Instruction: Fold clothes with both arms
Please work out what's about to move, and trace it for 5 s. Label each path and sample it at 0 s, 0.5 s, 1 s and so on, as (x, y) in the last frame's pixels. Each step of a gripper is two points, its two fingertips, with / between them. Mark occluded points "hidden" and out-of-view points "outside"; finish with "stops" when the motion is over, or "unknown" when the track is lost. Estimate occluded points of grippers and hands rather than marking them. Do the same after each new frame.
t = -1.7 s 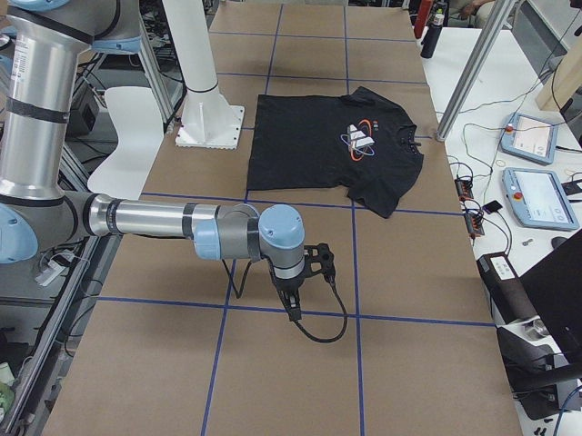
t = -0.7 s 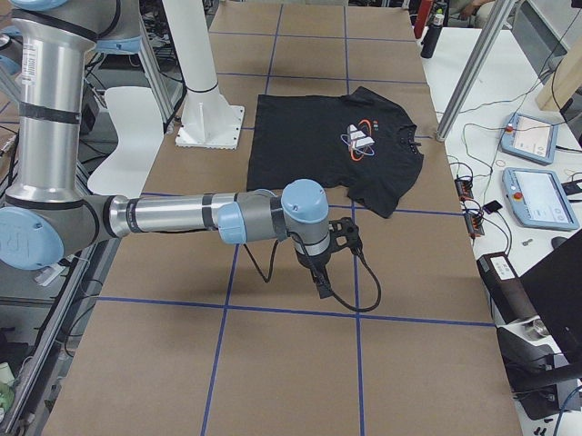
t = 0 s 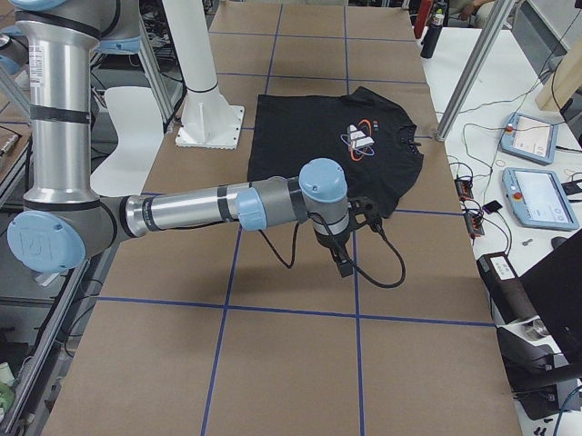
robot's left gripper: outside outside (362, 2)/(352, 10) (362, 5)/(351, 13) (361, 8)/(350, 15) stops
robot's right gripper: (332, 242)/(344, 271) (351, 218)/(363, 247) (374, 201)/(381, 228) (387, 198)/(390, 220) (387, 200)/(390, 219) (384, 210)/(387, 222) (386, 212)/(388, 221) (389, 212)/(390, 214) (395, 192)/(395, 193) (394, 161)/(394, 162) (392, 146)/(392, 146)

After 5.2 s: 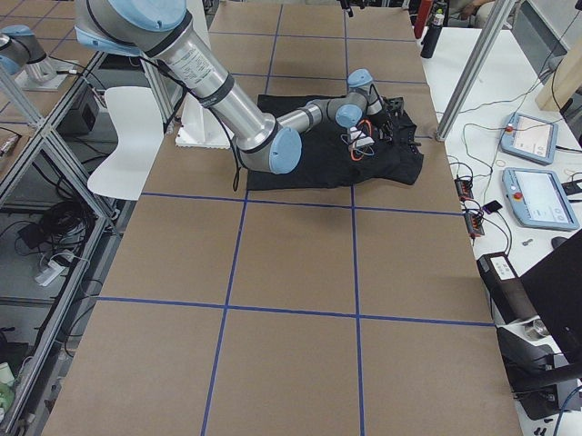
robot's left gripper: (362, 11)/(351, 18) (362, 11)/(352, 19) (370, 26)/(364, 33) (367, 53)/(366, 61) (363, 72)/(366, 79) (363, 85)/(366, 91) (364, 87)/(366, 91) (365, 88)/(365, 88) (366, 87)/(366, 87) (372, 89)/(372, 89) (378, 93)/(379, 93)
robot's right gripper: (392, 143)/(392, 143) (392, 141)/(391, 146) (393, 134)/(392, 149) (386, 153)/(390, 171) (380, 188)/(390, 211) (376, 206)/(387, 230) stops

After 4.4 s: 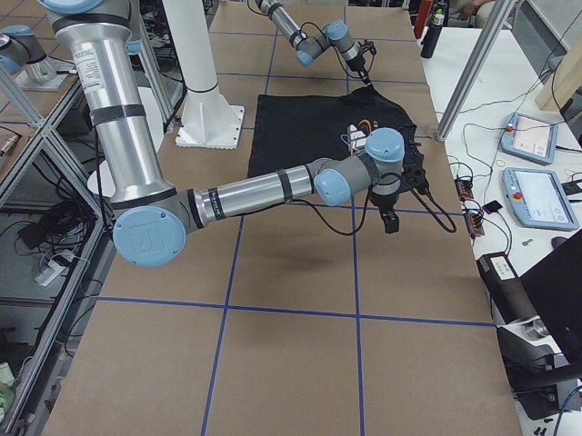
robot's left gripper: (371, 88)/(371, 89) (378, 91)/(378, 92) (379, 99)/(379, 100) (377, 103)/(377, 104) (367, 85)/(366, 94) (347, 65)/(342, 73) (331, 62)/(326, 69) (304, 75)/(300, 83) (281, 83)/(278, 91) (267, 88)/(264, 96) (262, 94)/(260, 99)
robot's right gripper: (377, 205)/(388, 230) (377, 205)/(388, 230) (377, 204)/(388, 229) (377, 204)/(388, 229) (378, 191)/(386, 216) (360, 169)/(362, 193) (317, 154)/(315, 176) (288, 161)/(284, 182) (272, 164)/(269, 185) stops

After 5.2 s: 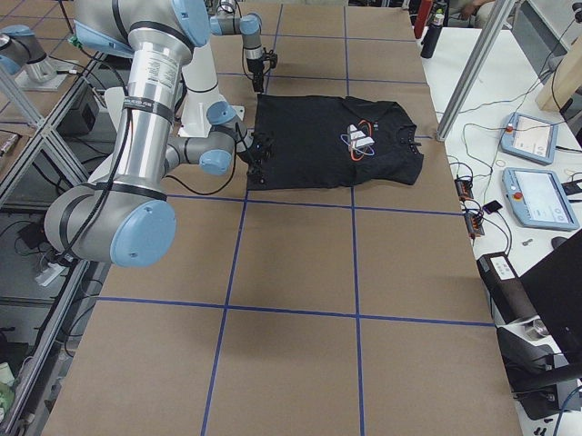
robot's left gripper: (262, 94)/(260, 99) (261, 96)/(260, 100) (261, 98)/(261, 98) (261, 98)/(261, 98) (261, 97)/(261, 98) (262, 97)/(262, 97) (262, 97)/(262, 97) (262, 97)/(262, 97) (263, 96)/(263, 96) (274, 84)/(274, 85) (281, 69)/(281, 69)
robot's right gripper: (268, 163)/(265, 183) (268, 163)/(265, 183) (268, 163)/(265, 183) (266, 166)/(263, 186) (260, 173)/(257, 192) (256, 179)/(255, 192) (253, 184)/(252, 191) (251, 187)/(251, 189) (252, 182)/(252, 182) (269, 166)/(269, 166) (270, 143)/(270, 143)

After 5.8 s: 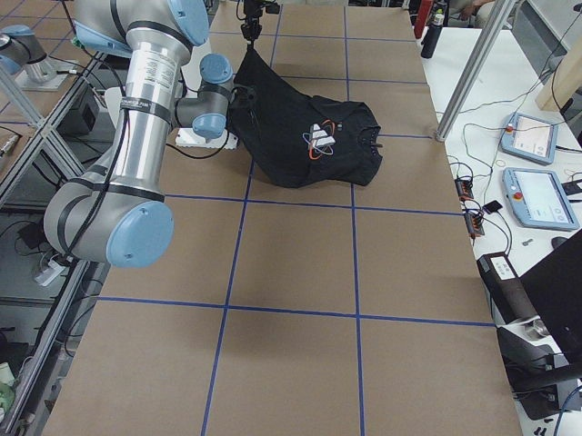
black printed t-shirt: (303, 131) (318, 138) (325, 139) (330, 138) (334, 138) (335, 139) (337, 141) stops
robot's left gripper: (250, 53)/(250, 53) (281, 63)/(280, 63) (315, 60)/(315, 60) (336, 68)/(336, 68) (357, 79)/(356, 79) (367, 89)/(367, 89) (370, 90)/(370, 90) (374, 87)/(374, 89) (367, 78)/(363, 87) (345, 73)/(340, 80) (322, 88)/(318, 94)
robot's right gripper: (230, 121)/(230, 121) (272, 133)/(272, 133) (318, 147)/(318, 147) (343, 152)/(343, 152) (357, 153)/(357, 153) (364, 169)/(364, 170) (367, 179)/(367, 180) (372, 174)/(372, 179) (374, 159)/(375, 175) (372, 154)/(373, 171) (371, 153)/(373, 169)

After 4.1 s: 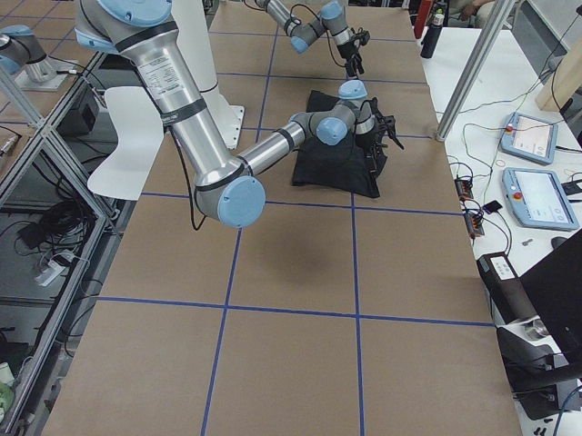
black printed t-shirt: (339, 144) (339, 144) (339, 144) (339, 144) (339, 144) (339, 143) (342, 139) (359, 127) (375, 115) stops
robot's left gripper: (361, 75)/(357, 84) (337, 77)/(332, 84) (320, 90)/(316, 96) (318, 94)/(315, 101) (318, 97)/(316, 101) (317, 99)/(317, 99) (325, 90)/(325, 91) (360, 77)/(360, 77) (391, 73)/(391, 74) (398, 64)/(396, 68) (389, 48)/(383, 58)
robot's right gripper: (373, 157)/(374, 174) (372, 153)/(373, 170) (371, 152)/(373, 169) (371, 152)/(373, 169) (372, 152)/(373, 169) (372, 152)/(373, 169) (371, 152)/(373, 169) (370, 151)/(371, 168) (368, 149)/(370, 166) (366, 146)/(367, 163) (373, 134)/(371, 151)

